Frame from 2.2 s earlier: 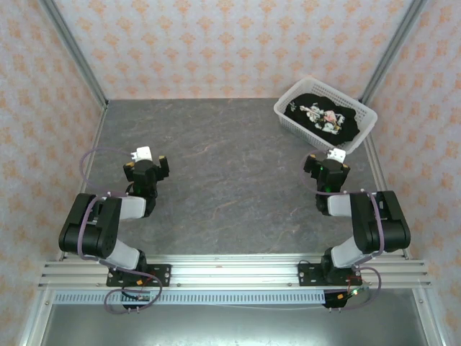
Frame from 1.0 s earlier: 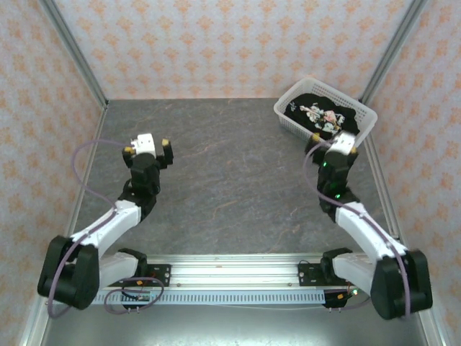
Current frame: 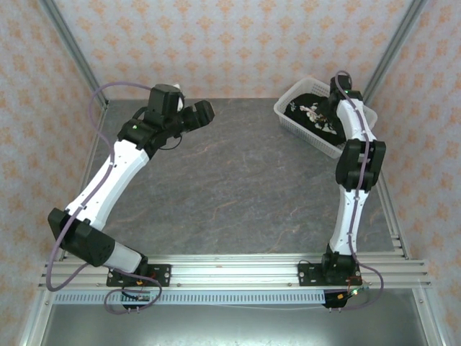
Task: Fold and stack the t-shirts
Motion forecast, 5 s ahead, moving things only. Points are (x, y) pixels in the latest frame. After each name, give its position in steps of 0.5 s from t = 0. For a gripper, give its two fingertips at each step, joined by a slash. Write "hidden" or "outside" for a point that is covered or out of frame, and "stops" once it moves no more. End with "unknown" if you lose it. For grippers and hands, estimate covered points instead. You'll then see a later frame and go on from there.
black t-shirt with floral print: (322, 119) (328, 104) (335, 89) (301, 117) (227, 170) (211, 180) (212, 174) (214, 167) (215, 160) (223, 142) (248, 136)
robot's left gripper: (187, 119)/(208, 110) (187, 120)/(207, 112) (184, 125)/(205, 117) (169, 130)/(192, 121) (152, 143)/(176, 135) (193, 174)/(218, 178) (214, 161)/(234, 168) (214, 158)/(214, 158) (179, 123)/(179, 123) (157, 112)/(158, 112) (205, 110)/(205, 110)
robot's right gripper: (323, 115)/(340, 131) (328, 123)/(328, 123) (352, 55)/(352, 55) (318, 48)/(318, 48) (194, 164)/(211, 163) (261, 143)/(276, 150) (256, 161)/(268, 169) (250, 164)/(253, 167) (267, 127)/(267, 127) (303, 92)/(303, 92) (360, 43)/(360, 43)

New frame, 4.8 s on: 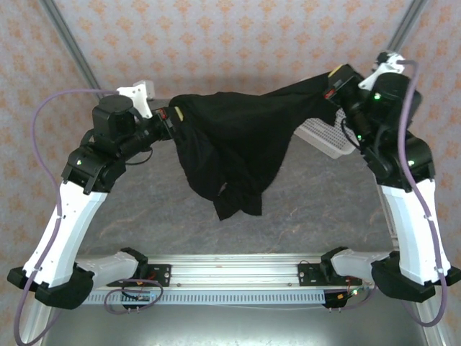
black t-shirt with floral print: (241, 135) (259, 137) (223, 171) (220, 171) (217, 171) (212, 172) (211, 173) (211, 175) (219, 169) (228, 160) (225, 163)
robot's left gripper: (178, 111)/(178, 111) (182, 109)/(182, 109) (141, 153)/(156, 144) (162, 204)/(179, 197) (173, 203)/(173, 203) (139, 207)/(140, 206) (145, 201)/(163, 193) (161, 193)/(174, 192) (167, 183)/(167, 183) (150, 175)/(150, 175) (128, 203)/(140, 194)
robot's right gripper: (339, 69)/(339, 69) (311, 30)/(311, 30) (242, 94)/(256, 100) (278, 187)/(292, 195) (285, 195)/(285, 195) (296, 150)/(296, 150) (292, 158)/(305, 164) (259, 188)/(272, 194) (290, 169)/(290, 169) (303, 154)/(303, 154) (301, 157)/(304, 158)

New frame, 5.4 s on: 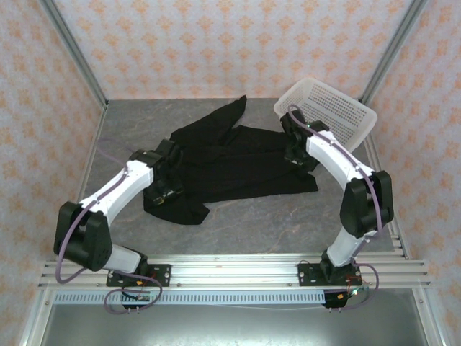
robot's left gripper: (162, 199)/(176, 192) (176, 198)/(184, 197) (170, 209)/(170, 209) (159, 222)/(175, 215) (160, 206)/(172, 199) (156, 244)/(172, 234) (167, 234)/(167, 234) (145, 219)/(145, 219) (145, 220)/(145, 220) (145, 220)/(145, 220) (147, 212)/(147, 212)
robot's right gripper: (296, 160)/(306, 164) (291, 164)/(302, 168) (284, 164)/(295, 167) (254, 170)/(264, 173) (250, 170)/(259, 173) (260, 164)/(272, 169) (280, 167)/(292, 173) (316, 190)/(325, 198) (308, 189)/(317, 196) (305, 185)/(315, 193) (309, 183)/(309, 183)

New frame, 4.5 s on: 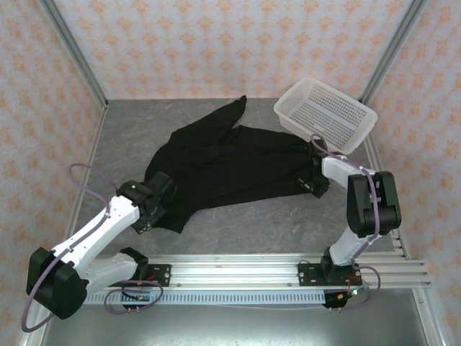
black t-shirt with floral print: (218, 169) (221, 160) (219, 157) (213, 164) (207, 171) (189, 68) (187, 126) (200, 160) (204, 166) (207, 172) (209, 169)
robot's left gripper: (145, 220)/(145, 220) (147, 211)/(147, 211) (122, 170)/(123, 170) (53, 131)/(53, 131) (118, 83)/(118, 83) (44, 28)/(44, 28) (137, 182)/(137, 182) (158, 226)/(158, 226) (146, 229)/(146, 229) (137, 239)/(137, 239) (142, 195)/(142, 195)
robot's right gripper: (305, 185)/(315, 193) (309, 183)/(309, 183) (320, 142)/(320, 142) (328, 110)/(328, 110) (271, 80)/(271, 80) outside (279, 153)/(279, 153) (308, 195)/(308, 195) (307, 215)/(307, 215) (306, 222)/(306, 222) (301, 210)/(301, 210)

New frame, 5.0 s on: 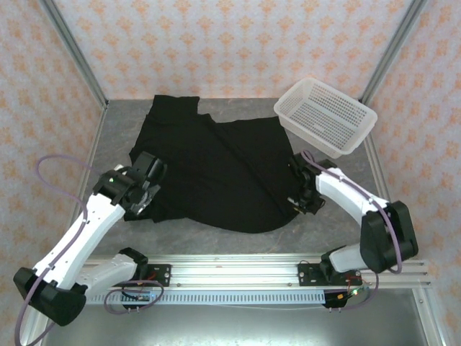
black t-shirt with floral print: (209, 169) (210, 161) (211, 159) (212, 158) (211, 157) (211, 157) (211, 157) (211, 157) (207, 170) (207, 179) (208, 182)
robot's left gripper: (142, 195)/(142, 195) (142, 173)/(142, 173) (138, 164)/(138, 164) (143, 153)/(143, 153) (141, 148)/(151, 146) (109, 200)/(122, 188) (123, 207)/(133, 195) (128, 197)/(128, 197) (118, 212)/(118, 212) (119, 229)/(119, 229) (114, 210)/(123, 196)
robot's right gripper: (301, 210)/(301, 210) (302, 186)/(302, 186) (298, 173)/(298, 173) (294, 169)/(294, 169) (289, 163)/(296, 167) (296, 170)/(309, 178) (295, 188)/(307, 197) (299, 189)/(299, 190) (304, 197)/(304, 197) (306, 221)/(308, 222) (305, 199)/(314, 208)

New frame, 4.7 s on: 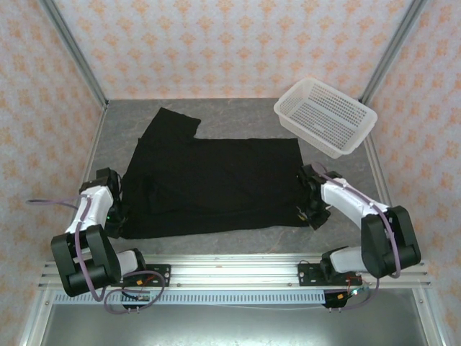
robot's left gripper: (116, 234)/(121, 224) (131, 202)/(140, 189) (149, 215)/(157, 206) (155, 207)/(155, 207) (169, 189)/(169, 189) (177, 179)/(178, 179) (179, 178)/(185, 176) (164, 187)/(176, 182) (145, 208)/(151, 204) (143, 204)/(149, 201) (144, 202)/(149, 199)
robot's right gripper: (305, 219)/(312, 225) (292, 190)/(304, 200) (273, 176)/(285, 186) (273, 176)/(284, 186) (273, 175)/(284, 185) (273, 175)/(284, 185) (274, 176)/(285, 186) (299, 180)/(307, 188) (298, 183)/(304, 191) (295, 185)/(300, 191) (300, 188)/(300, 188)

